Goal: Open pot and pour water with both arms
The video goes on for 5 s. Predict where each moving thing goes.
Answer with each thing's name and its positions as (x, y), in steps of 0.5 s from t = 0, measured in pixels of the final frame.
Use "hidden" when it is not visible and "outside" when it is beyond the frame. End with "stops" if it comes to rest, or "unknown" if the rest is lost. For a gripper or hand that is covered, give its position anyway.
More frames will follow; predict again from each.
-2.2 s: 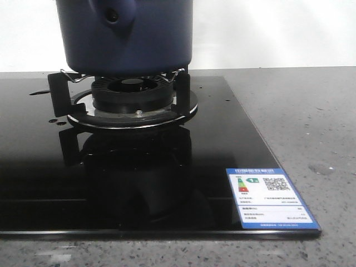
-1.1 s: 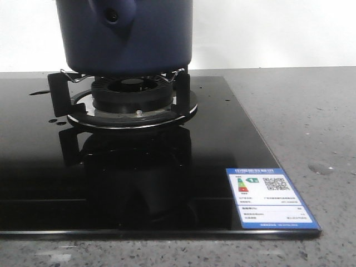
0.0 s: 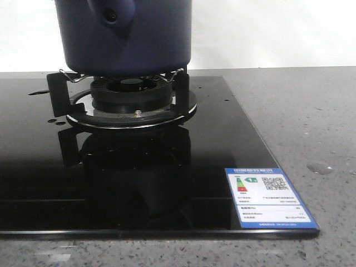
light blue bowl: hidden hidden (327, 18) (334, 80) (336, 94) (337, 100) stops
dark blue pot: (126, 37) (126, 37) (126, 37) (126, 37) (126, 37) (126, 37) (128, 36) (133, 35) stops

